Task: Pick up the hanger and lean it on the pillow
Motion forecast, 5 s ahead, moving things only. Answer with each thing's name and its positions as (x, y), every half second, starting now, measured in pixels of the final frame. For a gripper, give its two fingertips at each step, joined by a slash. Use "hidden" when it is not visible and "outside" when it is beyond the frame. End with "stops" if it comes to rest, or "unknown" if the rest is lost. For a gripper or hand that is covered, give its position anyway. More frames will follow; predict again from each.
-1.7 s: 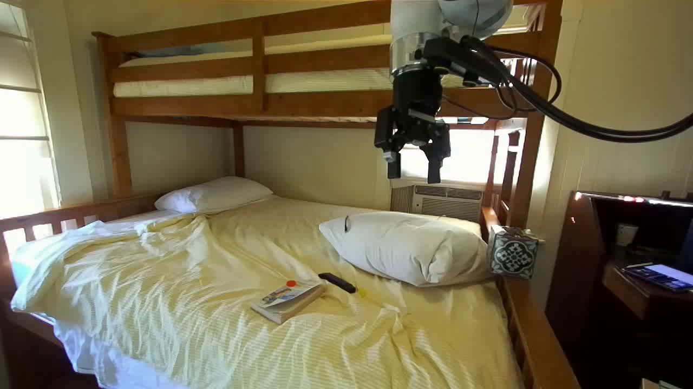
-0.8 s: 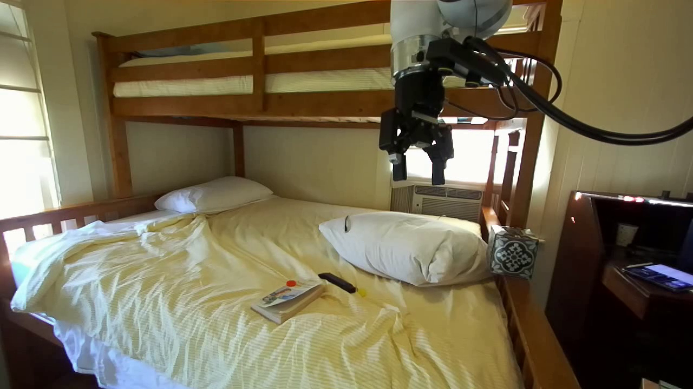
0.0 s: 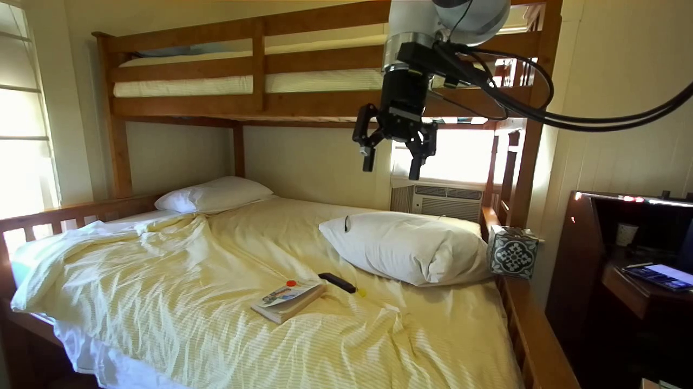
gripper: (413, 179)/(370, 172) (397, 176)/(354, 167) (404, 174)/(370, 168) (434, 174)/(404, 172) (437, 178)/(408, 176) (449, 197)/(424, 201) (448, 197)/(425, 200) (449, 202)/(426, 204) (446, 204)/(424, 204) (438, 206)/(417, 201) (454, 209)/(435, 202)

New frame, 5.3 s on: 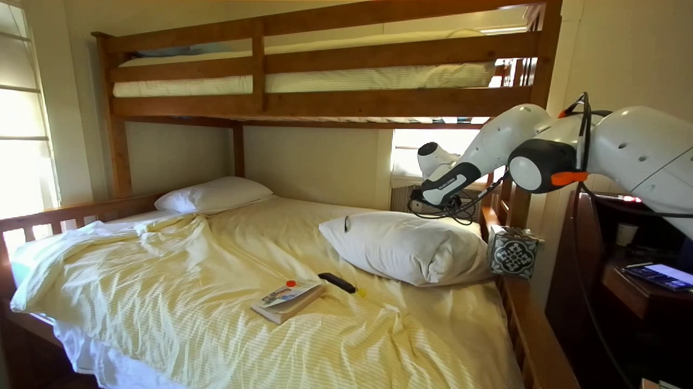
gripper: (455, 210)/(436, 203) (459, 216)/(439, 211) (461, 217)/(441, 213) (455, 220)/(435, 215) (455, 220)/(436, 215) (451, 214)/(432, 208) (453, 215)/(435, 209) (454, 215)/(436, 208) (451, 221)/(436, 216) (447, 221)/(441, 219) (444, 214)/(443, 213)

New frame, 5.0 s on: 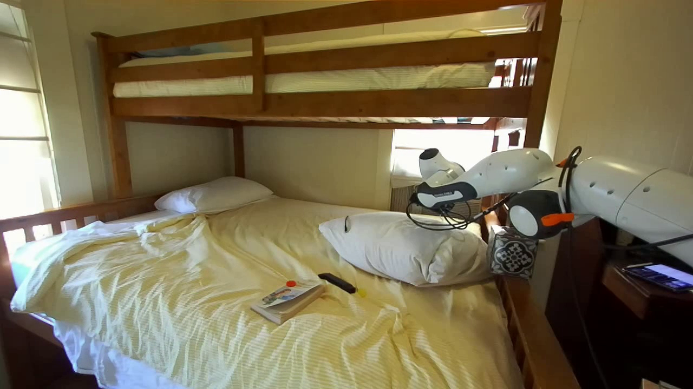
grey clothes hanger: hidden (419, 206) (383, 201) (364, 204) (345, 195) (326, 187) (315, 181) (314, 181) (334, 193) (330, 214) (322, 227)
gripper: (444, 214)/(443, 213) (423, 185)/(422, 185) (392, 181)/(392, 181) (380, 182)/(380, 181) (376, 180)/(376, 180) (328, 169)/(327, 168) (334, 148)/(333, 148) (325, 154)/(324, 154) (339, 165)/(338, 165) (335, 181)/(334, 181) (324, 188)/(323, 188)

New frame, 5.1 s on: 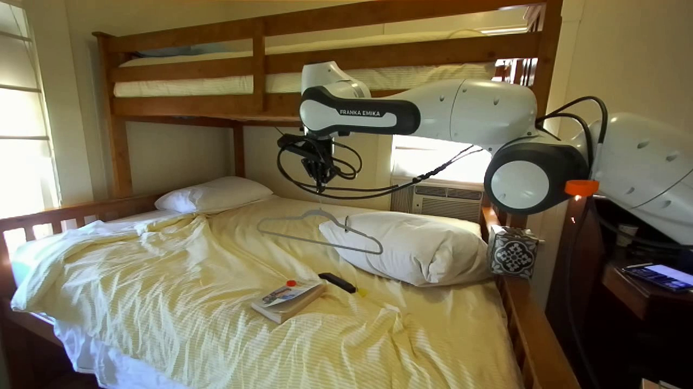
grey clothes hanger: (321, 228) (338, 236) (355, 244) (373, 252) (375, 259) (357, 266) (360, 269) (366, 271) (371, 273) stops
gripper: (323, 190)/(322, 190) (337, 195)/(337, 194) (345, 198)/(344, 198) (372, 209)/(372, 209) (370, 217)/(369, 217) (359, 223)/(358, 222) (359, 226)/(359, 226) (371, 229)/(370, 228) (375, 228)/(367, 223) (368, 216)/(351, 207) (380, 210)/(358, 207)

